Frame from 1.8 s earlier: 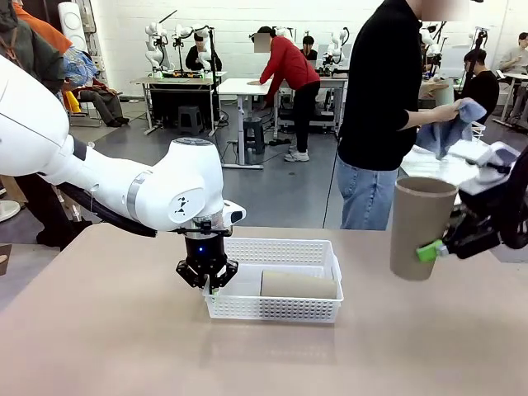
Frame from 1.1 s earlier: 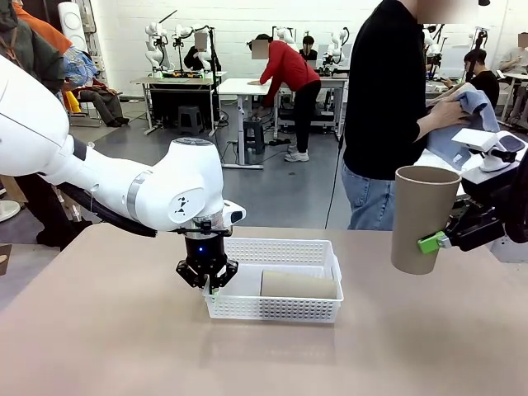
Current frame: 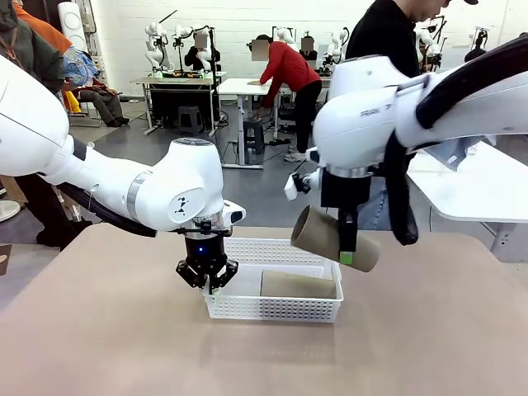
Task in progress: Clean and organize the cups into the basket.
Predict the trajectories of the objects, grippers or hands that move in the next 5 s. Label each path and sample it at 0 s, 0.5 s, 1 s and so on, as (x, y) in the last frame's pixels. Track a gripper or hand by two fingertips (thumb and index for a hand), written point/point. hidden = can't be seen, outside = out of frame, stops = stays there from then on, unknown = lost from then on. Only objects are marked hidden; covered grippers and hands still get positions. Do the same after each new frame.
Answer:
brown cup: (334, 240) (302, 236) (297, 241) (295, 247) (295, 253) (293, 257) (288, 257) (284, 257) (294, 260) (289, 265) (289, 265)
blue cloth: (456, 138) (455, 136) (449, 139) (441, 141) (439, 138) (440, 133) (438, 132) (436, 130) (444, 135) stops
robot's right gripper: (344, 241)/(344, 262) (313, 238)/(315, 257) (300, 244)/(303, 261) (301, 252)/(305, 269) (301, 259)/(304, 274) (302, 258)/(307, 275) (302, 258)/(307, 275) (300, 248)/(305, 266) (312, 228)/(318, 250) (319, 234)/(327, 257) (342, 209)/(352, 234)

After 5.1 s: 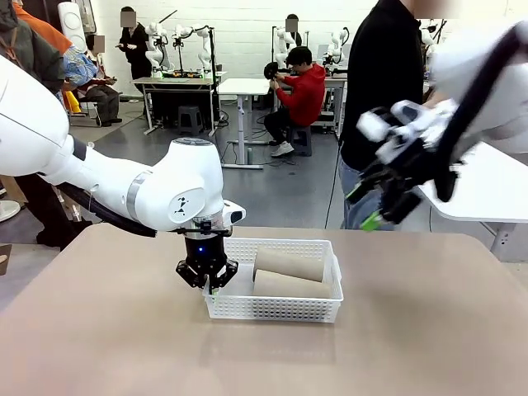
mint green cup: hidden (446, 105) (436, 117) (430, 191) (421, 247) (414, 262) (407, 277) stops
blue cloth: (441, 136) (442, 135) (441, 135) (438, 144) (433, 144) (427, 135) (422, 127) (410, 127) (411, 132) (416, 139) (424, 143)
hand on the left: outside (466, 99)/(474, 111) (460, 94)/(465, 103) (444, 170)/(455, 172) (432, 191)/(443, 191) (435, 146)/(439, 151) (438, 100)/(436, 111) (424, 99)/(428, 108) (434, 96)/(438, 106) (446, 96)/(450, 104) (467, 95)/(469, 103)
hand on the right: (441, 93)/(449, 97) (440, 90)/(446, 96) (456, 97)/(470, 103) (450, 107)/(464, 114) (441, 109)/(455, 117) (436, 103)/(447, 109) (431, 97)/(439, 101) (416, 95)/(425, 99) (421, 94)/(429, 99) (424, 96)/(431, 101) (429, 98)/(434, 103)
robot's right gripper: (358, 200)/(371, 225) (453, 217)/(475, 245) (488, 220)/(501, 245) (487, 220)/(501, 246) (487, 220)/(501, 246) (487, 220)/(501, 246) (483, 227)/(497, 252) (449, 265)/(460, 286) (419, 272)/(430, 292) (410, 274)/(422, 294) (410, 282)/(428, 303)

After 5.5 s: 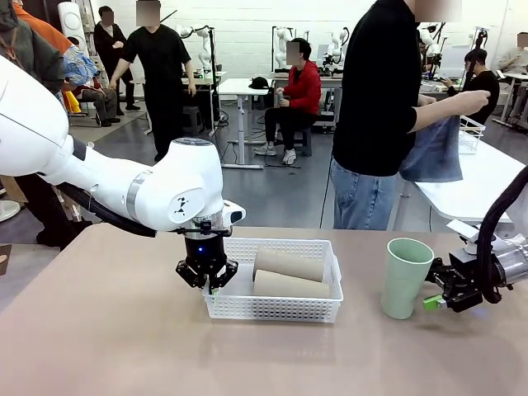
mint green cup: (406, 278) (401, 281) (399, 283) (398, 286) (398, 287) (415, 254) (430, 205) (416, 199) (401, 193) (344, 214) (310, 242)
blue cloth: (432, 147) (458, 147) (474, 176) (470, 176) (471, 175) (475, 178) (476, 182) stops
hand on the left: (488, 93)/(487, 101) (520, 115)/(522, 123) (513, 165)/(520, 171) (485, 179)/(491, 186) (478, 177)/(479, 186) (479, 167)/(476, 175) (489, 157)/(491, 166) (491, 171)/(490, 180) (493, 185)/(489, 193) (458, 187)/(455, 197) (396, 200)/(393, 210)
hand on the right: (433, 100)/(438, 105) (462, 105)/(473, 103) (477, 128)/(484, 133) outside outside (455, 150)/(461, 155) (470, 144)/(483, 148) outside outside (455, 173)/(462, 178) outside
robot's right gripper: (404, 284)/(424, 305) (392, 287)/(412, 309) (383, 290)/(404, 312) (375, 301)/(391, 317) (378, 307)/(388, 317) (391, 273)/(406, 291) (420, 206)/(425, 218) (418, 204)/(421, 215) (405, 209)/(411, 231) (351, 230)/(359, 254) (318, 251)/(326, 270)

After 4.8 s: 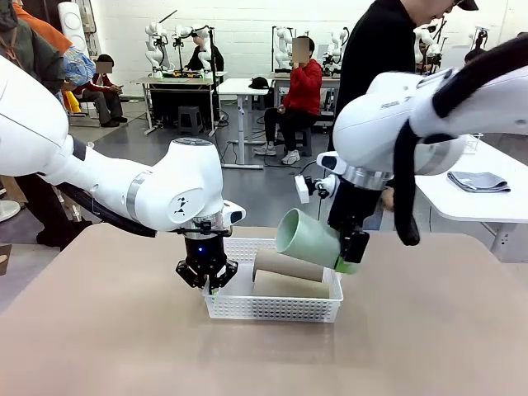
mint green cup: (318, 242) (298, 243) (295, 253) (292, 257) (290, 257) (297, 259) stops
hand on the left: (394, 200)/(391, 210) (401, 200)/(395, 210) (398, 209)/(390, 218) (418, 216)/(408, 224) (420, 231)/(412, 237) (417, 221)/(407, 229) (410, 220)/(399, 227) (408, 219)/(398, 224) stops
robot's right gripper: (329, 251)/(336, 272) (310, 253)/(316, 271) (307, 262)/(312, 280) (305, 258)/(310, 279) (305, 251)/(309, 274) (310, 228)/(313, 254) (390, 174)/(396, 205) (477, 200)/(506, 231) (486, 218)/(509, 246) (484, 211)/(508, 240) (485, 212)/(508, 241)

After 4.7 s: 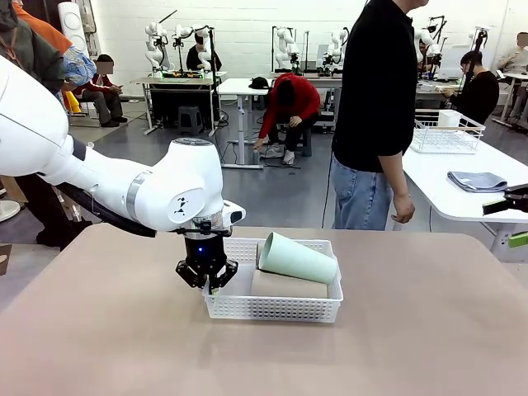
brown cup: (290, 263) (290, 263) (290, 263) (290, 263) (290, 263) (290, 263) (289, 263) (283, 264) (238, 265) (183, 266) (146, 266)
brown cup: (290, 288) (290, 288) (290, 288) (290, 288) (290, 288) (290, 288) (288, 288) (280, 288) (230, 289) (171, 290) (131, 289)
mint green cup: (297, 259) (297, 259) (297, 259) (297, 259) (297, 259) (297, 259) (295, 259) (288, 260) (241, 259) (185, 258) (146, 257)
white plastic basket: (273, 280) (273, 280) (273, 280) (273, 280) (273, 280) (273, 280) (271, 280) (262, 280) (214, 279) (155, 277) (115, 276)
robot's left gripper: (212, 299)/(210, 299) (212, 299)/(210, 299) (212, 299)/(210, 299) (212, 299)/(210, 299) (212, 299)/(210, 299) (212, 299)/(210, 299) (212, 299)/(210, 299) (210, 299)/(208, 299) (124, 289)/(122, 289) (67, 285)/(65, 285) (41, 289)/(39, 289)
robot's right gripper: (485, 212)/(508, 241) (485, 212)/(508, 241) (485, 212)/(508, 241) (513, 249)/outside outside outside outside stops

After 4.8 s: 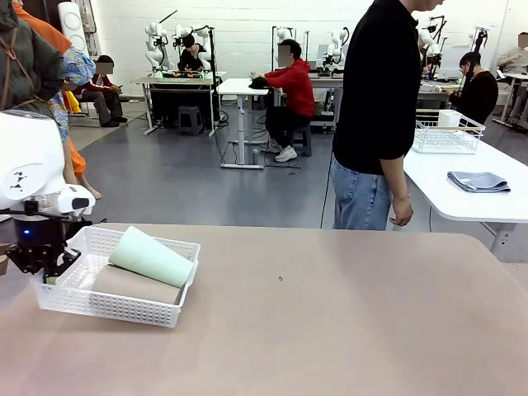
brown cup: (150, 267) (141, 264) stops
brown cup: (135, 290) (124, 288) (120, 287) stops
mint green cup: (151, 257) (139, 256) (134, 255) (134, 256) stops
white plastic basket: (120, 276) (107, 276) (103, 276) (104, 277) (104, 279) stops
robot's left gripper: (50, 288)/(48, 288) (31, 291)/(29, 290) (34, 290)/(32, 290) (39, 295)/(31, 293) (46, 295)/(28, 292) (53, 288)/(17, 283) (55, 282)/(13, 277) (34, 259)/outside (24, 263)/outside (24, 261)/outside (10, 245)/outside

